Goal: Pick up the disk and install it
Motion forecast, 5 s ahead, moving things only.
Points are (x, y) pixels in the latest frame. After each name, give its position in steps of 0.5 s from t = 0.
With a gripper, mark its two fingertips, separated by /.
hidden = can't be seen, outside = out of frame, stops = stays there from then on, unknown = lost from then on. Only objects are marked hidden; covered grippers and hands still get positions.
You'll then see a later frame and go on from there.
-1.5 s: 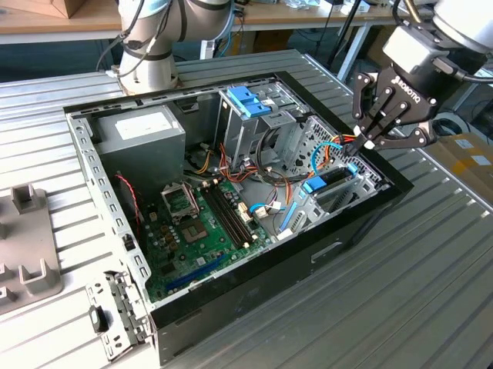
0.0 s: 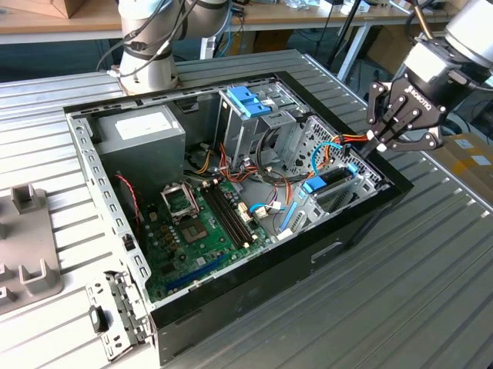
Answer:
gripper: (368, 152)/(368, 152) (371, 151)/(371, 151) (371, 151)/(371, 151) (372, 151)/(372, 151) (371, 149)/(374, 152) (364, 141)/(384, 160) (363, 141)/(384, 160) (363, 138)/(384, 156) (364, 135)/(385, 153) stops

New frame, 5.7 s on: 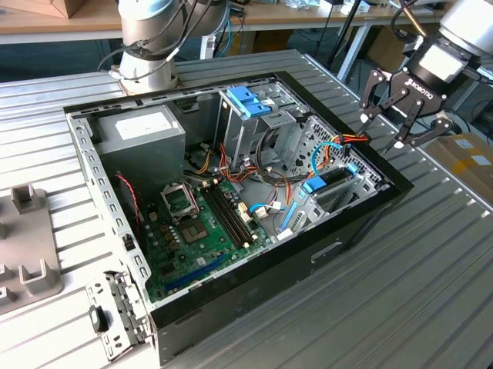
gripper: (362, 134)/(384, 150) (361, 134)/(383, 150) (361, 134)/(383, 149) (361, 132)/(383, 147) (361, 131)/(383, 145) (360, 129)/(382, 143) (360, 128)/(382, 142) (362, 128)/(384, 141) (365, 128)/(387, 140) stops

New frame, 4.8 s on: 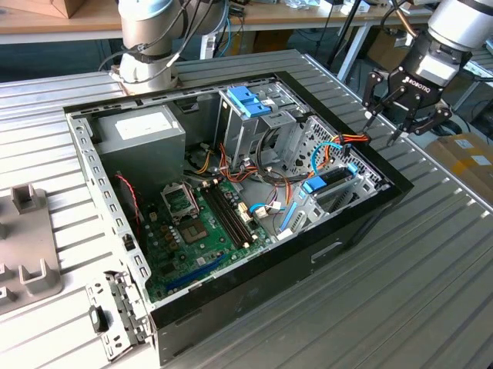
gripper: (368, 127)/(390, 139) (367, 127)/(389, 139) (367, 128)/(389, 139) (367, 126)/(389, 138) (367, 126)/(389, 137) (366, 127)/(389, 137) (366, 127)/(389, 137) (366, 127)/(389, 137) (363, 127)/(386, 137) (360, 126)/(383, 136) (357, 126)/(380, 136)

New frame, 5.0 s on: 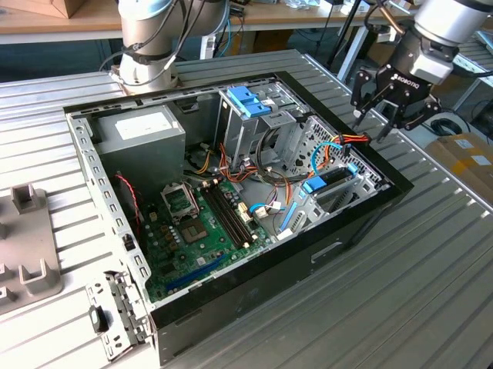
gripper: (357, 126)/(380, 136) (356, 127)/(380, 137) (358, 129)/(381, 139) (359, 131)/(382, 141) (360, 132)/(384, 143) (361, 133)/(384, 143) (361, 133)/(385, 144) (361, 133)/(385, 144) (365, 136)/(380, 143) (370, 139)/(374, 140) (370, 139)/(374, 140)

